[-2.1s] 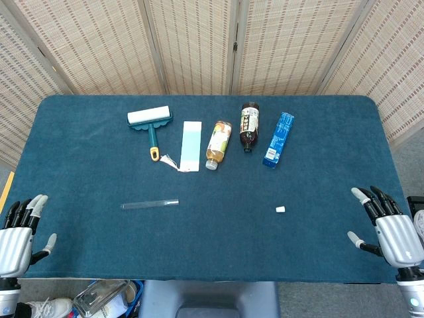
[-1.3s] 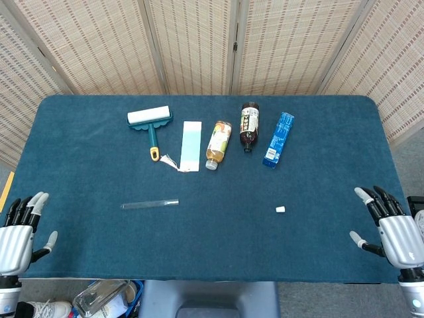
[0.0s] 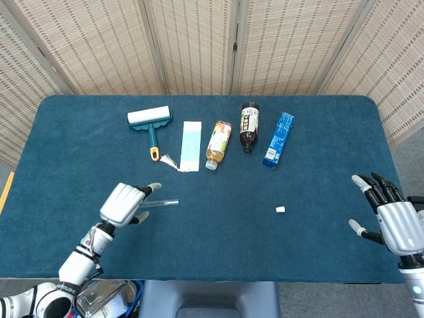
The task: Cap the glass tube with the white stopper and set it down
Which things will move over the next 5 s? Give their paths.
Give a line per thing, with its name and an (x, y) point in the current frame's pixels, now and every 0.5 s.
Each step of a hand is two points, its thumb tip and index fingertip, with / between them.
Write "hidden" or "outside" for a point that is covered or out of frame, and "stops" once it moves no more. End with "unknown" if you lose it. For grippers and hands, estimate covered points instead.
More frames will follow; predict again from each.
clear glass tube: (150, 204) (150, 204) (150, 204) (150, 204) (149, 205) (148, 203) (145, 200) (137, 195) (136, 199) (137, 204) (139, 206)
left robot hand: (148, 213)/(160, 185) (159, 215)/(168, 196) (159, 211)/(163, 198) (158, 209)/(161, 199) (156, 207)/(158, 199) (154, 207)/(156, 199) (151, 204)/(153, 196) (145, 200)/(146, 192) (143, 204)/(145, 196) (145, 209)/(147, 201) (147, 211)/(149, 204)
right robot hand: (350, 221)/(353, 177) (353, 221)/(356, 176) (354, 220)/(357, 176) (354, 219)/(357, 175) (353, 219)/(357, 175) (352, 219)/(356, 175) (352, 219)/(355, 175) (344, 216)/(343, 175) (329, 210)/(318, 182) (319, 211)/(306, 194) (308, 216)/(294, 206)

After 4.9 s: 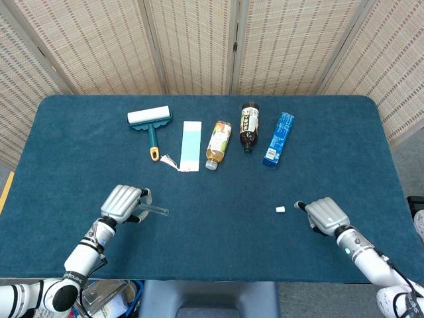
right robot hand: (309, 216)/(295, 206) (300, 216)/(288, 207) (291, 215)/(281, 212) (288, 215)/(275, 206) (293, 211)/(279, 194) (295, 211)/(283, 186) (291, 211)/(284, 194) (283, 214)/(277, 204) (279, 215)/(273, 203) (277, 214)/(271, 203) (275, 213)/(270, 203)

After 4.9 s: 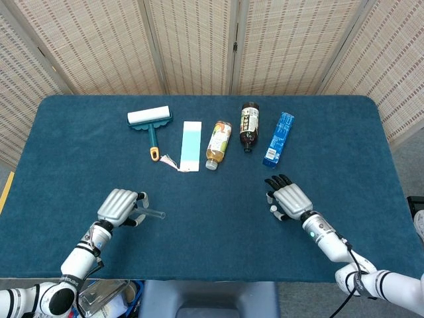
clear glass tube: (136, 209) (136, 210) (135, 204) (140, 189) (154, 187) (167, 189) (171, 189) stops
white stopper: (274, 209) (274, 209) (268, 202) (246, 178) (223, 176) (206, 179) (202, 182) (202, 182) stops
left robot hand: (144, 215)/(146, 207) (144, 215)/(146, 207) (145, 209)/(146, 202) (152, 193)/(153, 184) (165, 191)/(166, 181) (177, 192)/(178, 182) (182, 192)/(182, 183) stops
right robot hand: (275, 213)/(270, 203) (274, 212)/(271, 204) (269, 206)/(266, 198) (249, 182)/(245, 173) (226, 180)/(222, 171) (209, 184)/(204, 174) (204, 186)/(200, 176) (205, 187)/(200, 177) (202, 188)/(198, 178) (201, 189)/(196, 179) (204, 196)/(195, 178)

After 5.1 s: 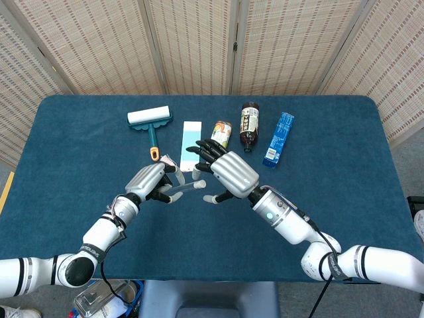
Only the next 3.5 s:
clear glass tube: (171, 190) (161, 187) (174, 197) (178, 197) (181, 193) stops
white stopper: (199, 184) (191, 189) (203, 205) (206, 207) (208, 200) stops
left robot hand: (182, 193)/(183, 184) (170, 192)/(172, 184) (180, 202)/(184, 195) (185, 203)/(188, 196) (186, 203)/(193, 187) (152, 191)/(159, 169) (76, 189)/(76, 167) (42, 211)/(39, 187)
right robot hand: (205, 198)/(195, 178) (221, 187)/(203, 144) (237, 182)/(224, 137) (241, 181)/(229, 136) (250, 178)/(238, 134) (279, 179)/(269, 138) (322, 194)/(316, 164) (350, 218)/(347, 187)

